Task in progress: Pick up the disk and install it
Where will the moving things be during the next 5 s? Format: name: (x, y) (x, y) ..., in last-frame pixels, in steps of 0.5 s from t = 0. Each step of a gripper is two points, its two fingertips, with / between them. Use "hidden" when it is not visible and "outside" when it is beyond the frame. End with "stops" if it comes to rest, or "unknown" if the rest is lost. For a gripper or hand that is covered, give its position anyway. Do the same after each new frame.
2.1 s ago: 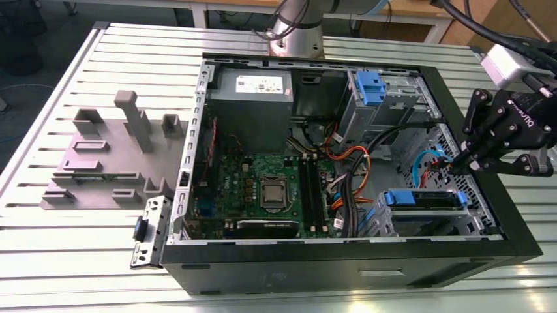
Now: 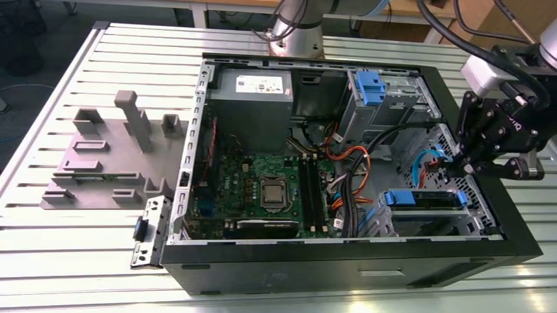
gripper: (455, 169)/(457, 173) (455, 173)/(457, 177) (455, 175)/(457, 180) (453, 176)/(455, 180) (453, 178)/(455, 182) (453, 182)/(455, 186) (448, 184)/(450, 188) (447, 185)/(449, 189) stops

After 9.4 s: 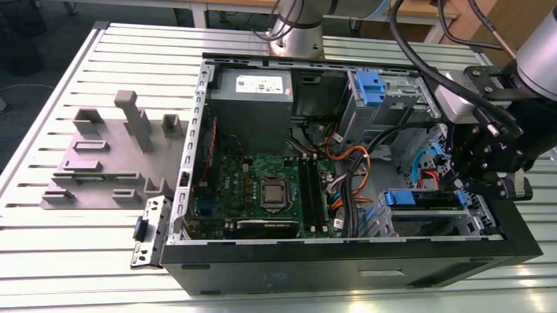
gripper: (449, 186)/(449, 186) (449, 186)/(449, 186) (449, 185)/(449, 186) (449, 185)/(449, 186) (445, 185)/(446, 186) (440, 185)/(440, 186) (442, 183)/(442, 184) (445, 177)/(446, 178) (446, 171)/(447, 171) (448, 163)/(448, 163) (445, 159)/(445, 159)

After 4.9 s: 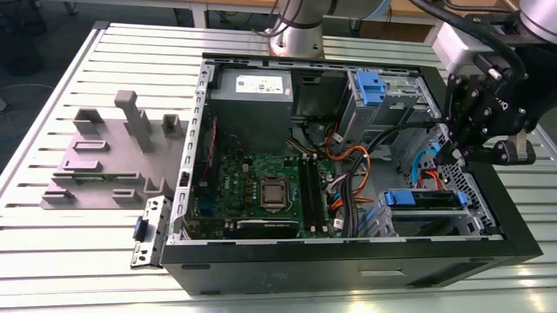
gripper: (446, 159)/(446, 159) (443, 157)/(443, 157) (441, 152)/(443, 157) (439, 150)/(443, 158) (438, 149)/(443, 159) (437, 147)/(444, 161) (436, 148)/(443, 162) (436, 149)/(442, 163) (437, 156)/(439, 159) (437, 157)/(439, 161) (436, 161)/(438, 165)

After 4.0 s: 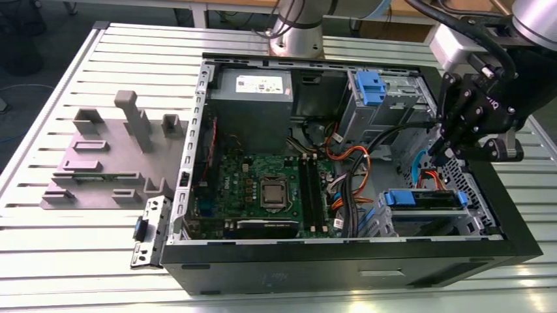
blue SATA cable: (424, 163) (423, 163) (423, 164) (422, 165) (421, 166) (421, 167) (420, 168) (419, 169) (419, 172) stops
gripper: (437, 156)/(439, 159) (437, 157)/(439, 161) (436, 161)/(438, 165) (435, 164)/(437, 168) (434, 166)/(436, 169) (434, 166)/(435, 169) (432, 169)/(433, 173) (428, 172)/(430, 176) (428, 178)/(430, 182) (429, 183)/(431, 187) (430, 186)/(432, 190)

